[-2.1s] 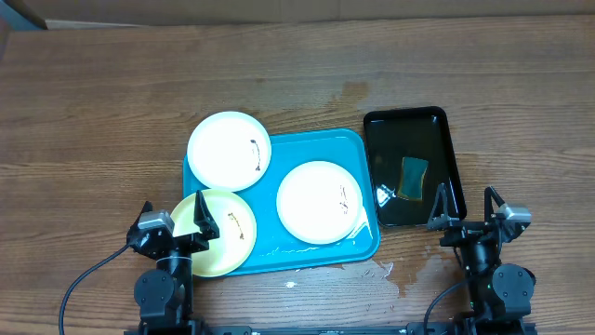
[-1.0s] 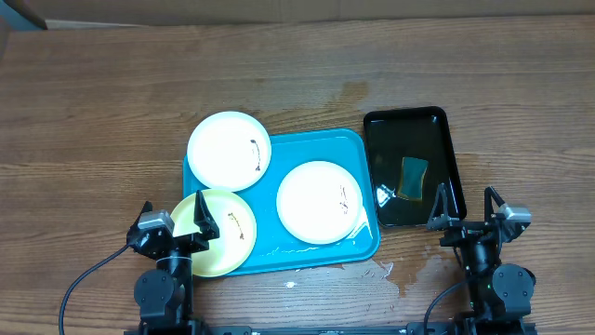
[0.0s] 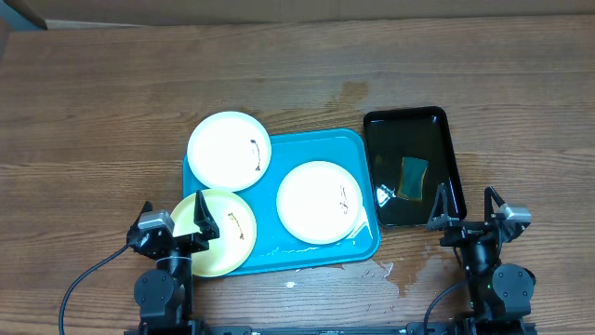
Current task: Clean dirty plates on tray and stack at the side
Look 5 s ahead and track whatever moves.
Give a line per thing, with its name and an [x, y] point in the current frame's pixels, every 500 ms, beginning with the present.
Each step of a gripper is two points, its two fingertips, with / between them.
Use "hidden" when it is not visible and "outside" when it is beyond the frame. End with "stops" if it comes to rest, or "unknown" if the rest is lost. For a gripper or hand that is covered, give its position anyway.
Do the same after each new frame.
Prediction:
robot's left gripper: [152, 204]/[198, 193] [152, 204]/[198, 193] [151, 202]/[198, 192] [157, 189]/[208, 188] [179, 133]/[229, 135] [247, 153]/[268, 152] [277, 179]/[300, 180] [277, 188]/[300, 189] [275, 200]/[297, 200] [279, 197]/[297, 197] [286, 195]/[291, 195]
robot's right gripper: [443, 187]/[488, 190] [443, 187]/[488, 190] [443, 187]/[489, 190] [437, 189]/[483, 188] [433, 130]/[483, 140] [419, 149]/[449, 158] [409, 163]/[434, 170] [403, 161]/[427, 167] [401, 166]/[424, 171] [403, 168]/[425, 173] [408, 164]/[419, 166]

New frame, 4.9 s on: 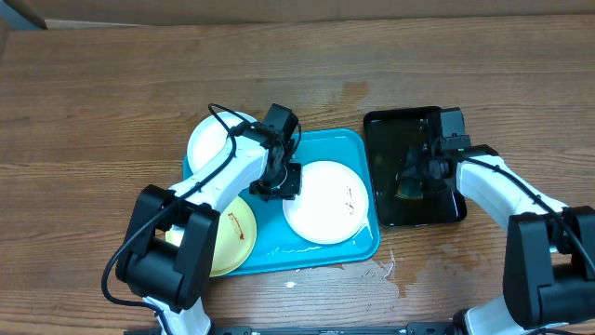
robot's left gripper: [283, 196]/[293, 196] [278, 195]/[297, 195] [285, 196]/[300, 196] [285, 195]/[300, 195] [284, 195]/[301, 195] [284, 195]/[301, 195] [283, 194]/[299, 194] [285, 195]/[293, 195] [288, 194]/[291, 194] [279, 193]/[285, 193] [268, 198]/[281, 197]
robot's right gripper: [409, 167]/[418, 168] [402, 166]/[430, 171] [408, 194]/[435, 200] [404, 183]/[431, 189] [399, 194]/[421, 196] [404, 197]/[411, 198] [390, 170]/[423, 172] [396, 168]/[420, 170] [395, 166]/[419, 168] [395, 177]/[422, 180] [396, 183]/[420, 185]

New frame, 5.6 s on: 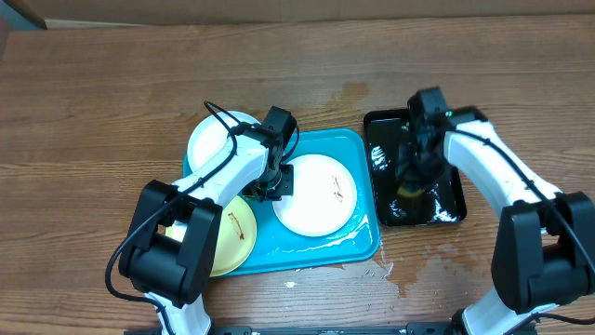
green and yellow sponge: [412, 179] [399, 173] [362, 181] [333, 190] [333, 188] [332, 189] [332, 187] [331, 184] [330, 181] [329, 176] [327, 170]
robot's right gripper: [412, 181]/[413, 181] [407, 173]/[408, 173] [359, 187]/[359, 187] [336, 201]/[337, 200] [327, 201]/[350, 189] [337, 209]/[354, 199] [344, 209]/[345, 208] [343, 212]/[344, 211] [347, 202]/[347, 202] [346, 195]/[346, 195] [341, 186]/[341, 186]

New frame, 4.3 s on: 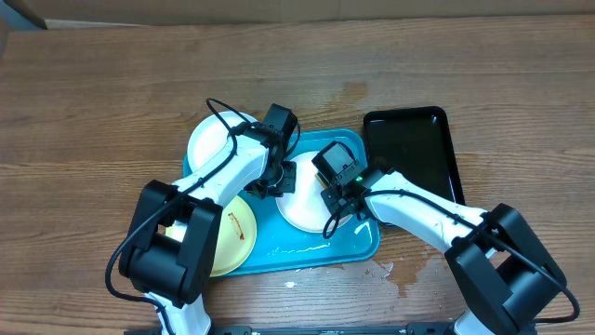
green and yellow sponge: [330, 179] [328, 172] [327, 166] [325, 162] [319, 159] [315, 153] [346, 134] [379, 123] [378, 131] [378, 139] [385, 144]
robot's right gripper: [346, 197]/[346, 197] [343, 190]/[344, 190] [348, 181]/[348, 181] [344, 174]/[344, 174] [338, 168]/[338, 168] [333, 168]/[334, 168] [337, 149]/[338, 149] [413, 150]/[413, 150] [397, 161]/[397, 161] [355, 171]/[356, 171] [406, 162]/[406, 162]

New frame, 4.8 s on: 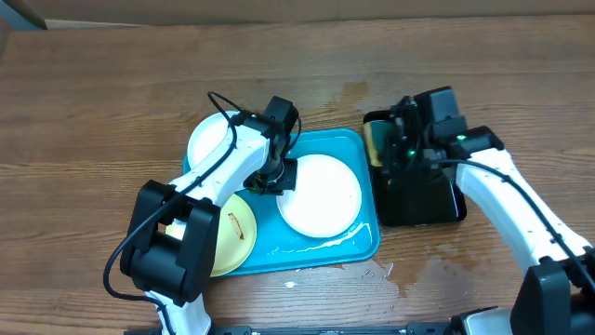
pale pink plate: [319, 195] [307, 179] [296, 163] [305, 155] [312, 146] [303, 135] [184, 110] [117, 144] [114, 164] stops
green and yellow sponge: [377, 143] [396, 146] [415, 148] [424, 148] stops
robot's left gripper: [279, 192]/[279, 192] [276, 180]/[276, 180] [259, 158]/[259, 158] [274, 145]/[274, 145] [287, 133]/[287, 133] [277, 131]/[277, 131] [141, 123]/[141, 123] [74, 174]/[74, 174] [72, 195]/[96, 166] [138, 155]/[162, 137] [177, 145]/[206, 137]
robot's right gripper: [384, 159]/[385, 159] [416, 163]/[417, 163] [420, 170]/[421, 170] [423, 169]/[424, 169] [432, 168]/[433, 168] stops

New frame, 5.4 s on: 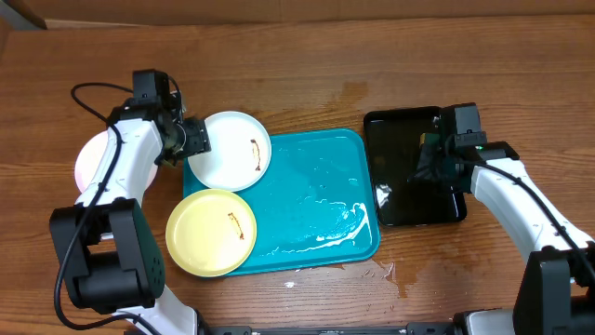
white plate: [229, 151] [229, 151] [233, 151] [258, 157] [265, 159] [265, 159] [265, 159] [265, 159] [265, 159] [276, 167] [286, 175]
green and yellow sponge: [429, 147] [429, 147] [427, 155] [423, 167] [422, 172] stops
robot's left gripper: [175, 152]/[205, 143] [178, 157]/[204, 149] [193, 159]/[212, 153] [233, 153]/[250, 150] [245, 152]/[267, 150] [230, 134]/[255, 133] [214, 138]/[240, 138] [216, 137]/[240, 137] [222, 144]/[242, 144] [238, 156]/[254, 155] [245, 174]/[257, 171]
robot's right gripper: [429, 169]/[432, 170] [429, 169]/[432, 170] [428, 169]/[433, 170] [426, 169]/[434, 171] [418, 163]/[441, 168] [410, 165]/[440, 171] [418, 169]/[431, 172] [409, 158]/[437, 164] [414, 160]/[431, 165] stops

